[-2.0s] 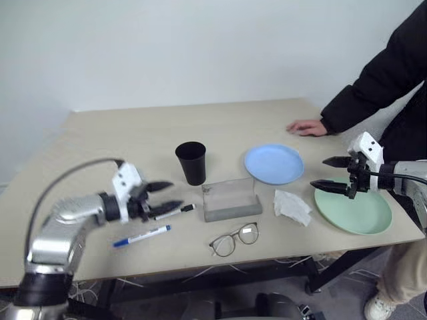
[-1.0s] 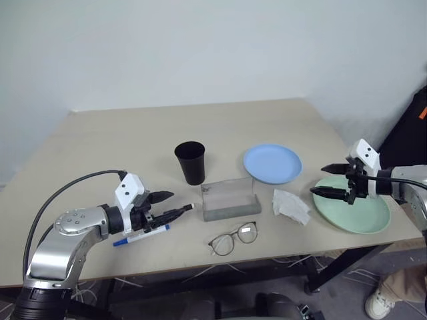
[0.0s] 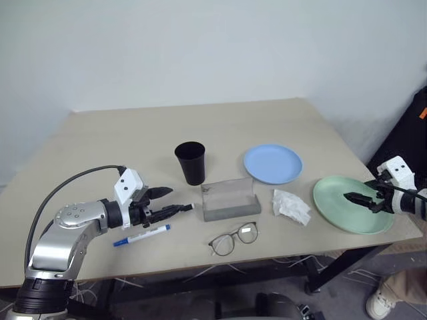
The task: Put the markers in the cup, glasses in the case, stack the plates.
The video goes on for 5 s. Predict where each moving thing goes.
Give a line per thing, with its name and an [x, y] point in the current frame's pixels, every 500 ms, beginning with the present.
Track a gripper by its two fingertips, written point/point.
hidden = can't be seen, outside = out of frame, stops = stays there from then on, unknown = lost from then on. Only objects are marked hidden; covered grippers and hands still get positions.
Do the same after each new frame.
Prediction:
green plate: [353, 205] [349, 203] [346, 203] [345, 210] [342, 210] [339, 210] [335, 212] [313, 184] [286, 142] [282, 145] [275, 152]
crumpled white tissue: [291, 205] [288, 205] [288, 205] [289, 205] [287, 205] [286, 205] [283, 205] [277, 203] [272, 201] [276, 204] [276, 205]
eyeglasses: [234, 238] [232, 237] [232, 237] [233, 238] [232, 237] [230, 237] [229, 238] [226, 238] [222, 237] [224, 239] [223, 241]
grey glasses case: [230, 199] [228, 199] [228, 199] [229, 200] [227, 200] [226, 200] [224, 201] [220, 200] stops
black-capped marker: [173, 212] [172, 212] [172, 212] [173, 213] [172, 213] [170, 213] [169, 214] [165, 215] [160, 217] stops
right gripper: [364, 183]/[343, 194] [390, 197]/[367, 204] [378, 208]/[372, 206] [377, 207]/[374, 204] [372, 207]/[369, 205] [369, 207]/[367, 204] [363, 203]/[360, 200] [342, 175]/[340, 172] [316, 138]/[314, 135] [311, 142]/[309, 139] [302, 148]/[300, 145]

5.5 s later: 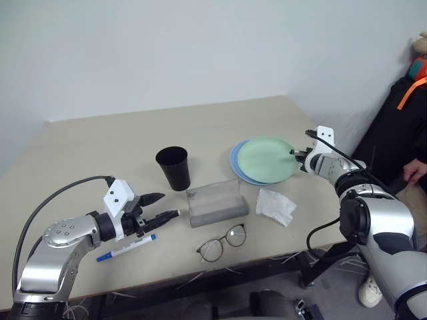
crumpled white tissue: [276, 206] [277, 206] [277, 206] [275, 205] [275, 204] [273, 203] [272, 200] [262, 157] [262, 157] [264, 167] [261, 166]
left gripper: [165, 195]/[178, 213] [166, 194]/[179, 213] [167, 194]/[180, 213] [170, 195]/[182, 213] [171, 196]/[183, 213] [172, 196]/[184, 212] [173, 194]/[185, 210] [173, 192]/[185, 209] [179, 193]/[190, 210] [185, 195]/[196, 211] [206, 201]/[214, 219]
right gripper: [293, 155]/[290, 152] [285, 160]/[283, 156] [283, 165]/[279, 166] [287, 177]/[281, 187] [288, 190]/[280, 208] [279, 191]/[268, 208] [275, 198]/[270, 202] [266, 158]/[264, 160] [276, 142]/[267, 150] [291, 131]/[274, 146] [290, 155]/[288, 167]

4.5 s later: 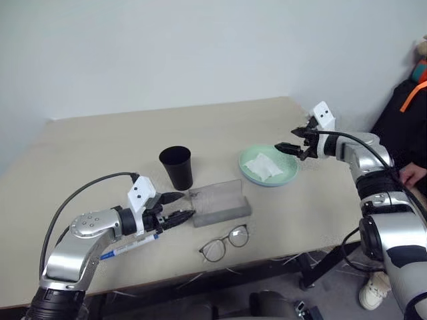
eyeglasses: [225, 243] [223, 242] [225, 242] [225, 242] [228, 242] [229, 235] [218, 213] [217, 209] [222, 216] [222, 209] [223, 219]
grey glasses case: [220, 203] [218, 203] [219, 203] [219, 203] [219, 202] [219, 202] [219, 203] [222, 207] [224, 212] stops
left gripper: [185, 195]/[196, 211] [206, 201]/[214, 219] [214, 217]/[222, 236] [224, 228]/[229, 248] [228, 235]/[232, 245] [231, 232]/[233, 236] [219, 211]/[221, 215] [217, 208]/[219, 212] [222, 213]/[223, 217] [222, 205]/[225, 210] [224, 217]/[227, 221]
right gripper: [291, 131]/[274, 146] [290, 155]/[288, 167] [286, 164]/[286, 166] [286, 168]/[286, 170] [286, 170]/[286, 172] [286, 171]/[286, 173] [284, 171]/[284, 173] stops

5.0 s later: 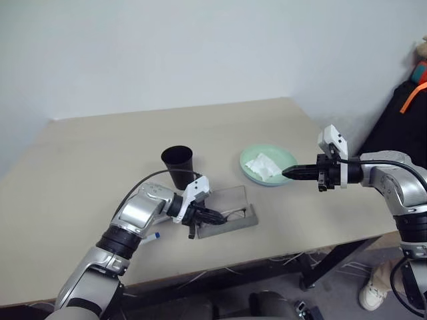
grey glasses case: [224, 213] [225, 213] [225, 213] [225, 213] [225, 213] [225, 214] [225, 220] stops
left gripper: [224, 217]/[227, 221] [230, 201]/[233, 217] [224, 175]/[226, 179] [223, 177]/[223, 179] [219, 185]/[220, 187] [219, 190]/[220, 192] [220, 202]/[221, 204] [222, 211]/[223, 213] [205, 202]/[206, 207] [173, 195]/[178, 213] [179, 197]/[183, 213]

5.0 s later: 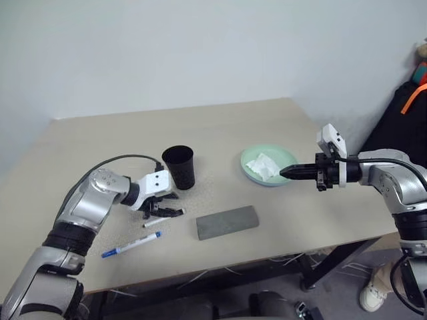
black-capped marker: [163, 219] [163, 219] [163, 219] [163, 219] [163, 219] [163, 219] [163, 219] [163, 219] [165, 222] [183, 215] [216, 149]
left gripper: [179, 197]/[183, 213] [183, 200]/[182, 216] [180, 207]/[178, 222] [179, 213]/[179, 224] [179, 218]/[181, 223] [190, 204]/[188, 223] [184, 203]/[183, 225] [180, 207]/[179, 228] [179, 217]/[181, 223] [197, 209]/[199, 213] [227, 136]/[228, 140]

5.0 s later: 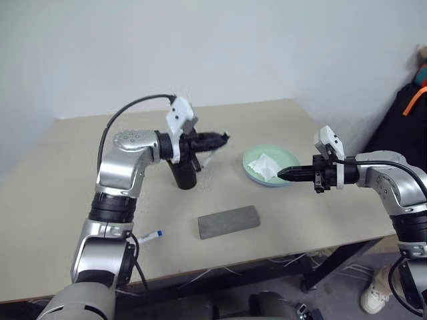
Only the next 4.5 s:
black-capped marker: [216, 149] [203, 139] [194, 140] [185, 141] hidden hidden hidden hidden hidden hidden
left gripper: [227, 136]/[228, 140] [210, 124]/[212, 128] [199, 125]/[202, 129] [187, 125]/[191, 129] [179, 125]/[198, 135] [177, 131]/[194, 149] [153, 180]/[156, 208] [154, 199]/[153, 228] [153, 213]/[150, 243] [151, 223]/[148, 253]
right gripper: [277, 173]/[277, 175] [279, 165]/[279, 167] [282, 154]/[282, 157] [284, 144]/[284, 147] [286, 141]/[286, 143] [287, 141]/[287, 143] [286, 142]/[286, 145] stops

